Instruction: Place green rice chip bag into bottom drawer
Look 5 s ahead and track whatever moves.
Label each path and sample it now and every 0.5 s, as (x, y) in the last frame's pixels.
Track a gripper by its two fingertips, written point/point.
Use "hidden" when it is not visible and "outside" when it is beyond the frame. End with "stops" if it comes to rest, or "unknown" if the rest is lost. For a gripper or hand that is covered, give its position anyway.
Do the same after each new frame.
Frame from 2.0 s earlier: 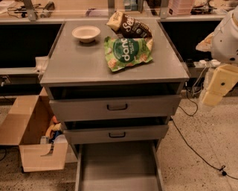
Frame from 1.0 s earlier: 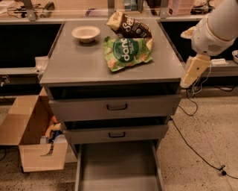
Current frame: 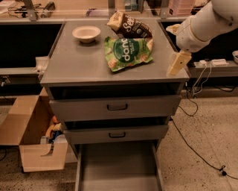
green rice chip bag: (127, 53) (127, 53) (127, 53) (127, 53) (127, 53) (127, 53) (126, 53) (128, 51) (133, 49) (142, 53) (147, 67)
white robot gripper with tan fingers: (170, 75)/(166, 29) (158, 72)/(152, 27) (148, 70)/(141, 28) (142, 69)/(135, 28) (137, 68)/(130, 28) (132, 65)/(128, 35) (128, 62)/(125, 41) (130, 58)/(128, 41) (136, 57)/(136, 39) (146, 62)/(146, 43) (151, 76)/(151, 55)

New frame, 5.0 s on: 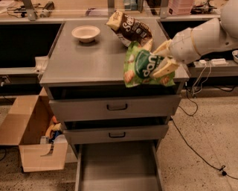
green rice chip bag: (147, 67) (151, 94) (154, 103) (151, 120) (147, 150) (145, 156) (142, 163) (139, 168) (136, 169) (133, 170) (131, 173)
white robot gripper with tan fingers: (151, 76)/(151, 55) (155, 101)/(154, 80) (158, 110)/(156, 89) (155, 127)/(153, 108) (150, 157)/(150, 140) (147, 163)/(148, 146) (144, 169)/(145, 153) (139, 174)/(143, 160) (136, 174)/(141, 161) (133, 174)/(138, 163) (130, 177)/(135, 166)

